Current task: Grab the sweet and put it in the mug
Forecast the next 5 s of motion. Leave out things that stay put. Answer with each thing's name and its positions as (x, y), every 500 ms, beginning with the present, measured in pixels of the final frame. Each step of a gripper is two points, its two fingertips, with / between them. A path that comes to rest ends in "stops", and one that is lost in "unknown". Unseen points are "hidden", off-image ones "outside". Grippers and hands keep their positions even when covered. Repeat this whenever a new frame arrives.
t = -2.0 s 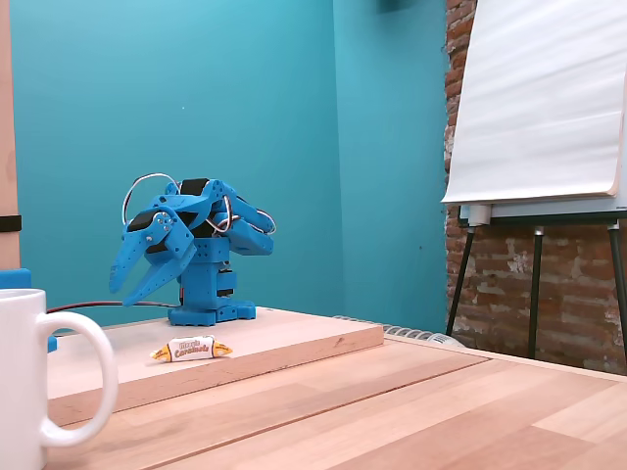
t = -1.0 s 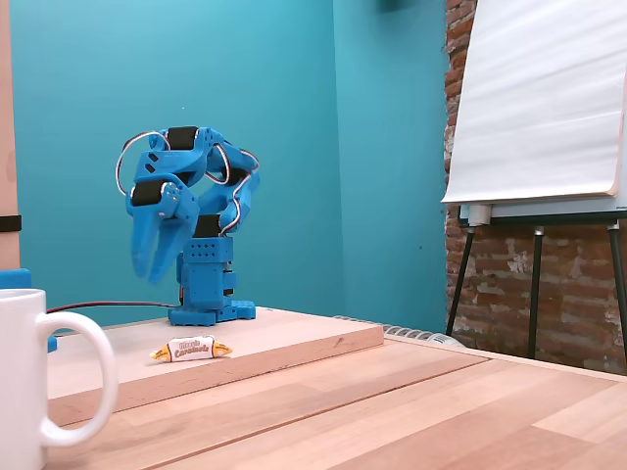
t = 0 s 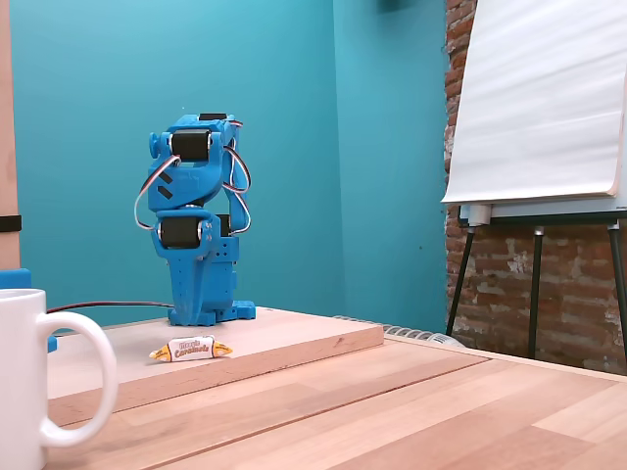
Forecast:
wrapped caramel sweet: (191, 350) (191, 350) (191, 350) (191, 350) (191, 350) (191, 350) (191, 350) (176, 335) (158, 317) (119, 281) (65, 235)
blue robot gripper: (184, 325)/(192, 323) (180, 312)/(187, 312) (177, 329)/(184, 330) (178, 334)/(186, 335) (175, 336)/(189, 334) (175, 342)/(189, 339) (175, 348)/(190, 346) (164, 334)/(178, 333) (149, 315)/(164, 316) (112, 273)/(124, 283) (61, 216)/(68, 240)

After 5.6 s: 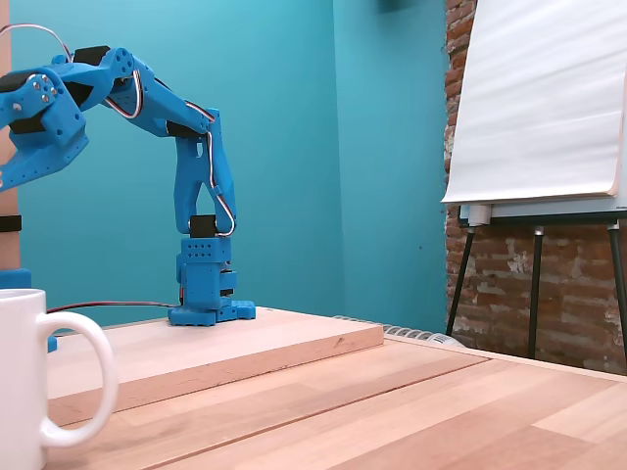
wrapped caramel sweet: (0, 179) (2, 190) (2, 205) (1, 221) (0, 237) hidden hidden hidden hidden hidden hidden
blue robot gripper: (0, 147)/(0, 189) (0, 170)/(7, 202) (0, 182)/(6, 215) (0, 191)/(3, 228) (0, 201)/(0, 241) (0, 186)/(0, 242) (0, 206)/(0, 244) (14, 242)/(26, 254) (74, 246)/(84, 254) (134, 251)/(142, 257) (157, 290)/(163, 293)

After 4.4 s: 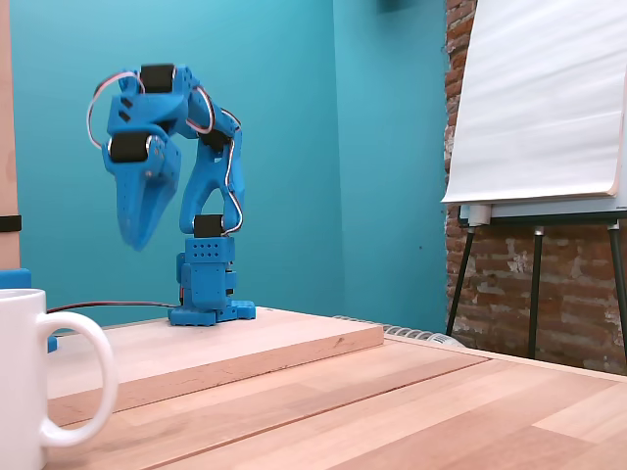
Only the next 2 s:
blue robot gripper: (129, 244)/(138, 250) (152, 282)/(159, 286) (175, 320)/(179, 322) (186, 329)/(189, 327) (188, 329)/(191, 326)

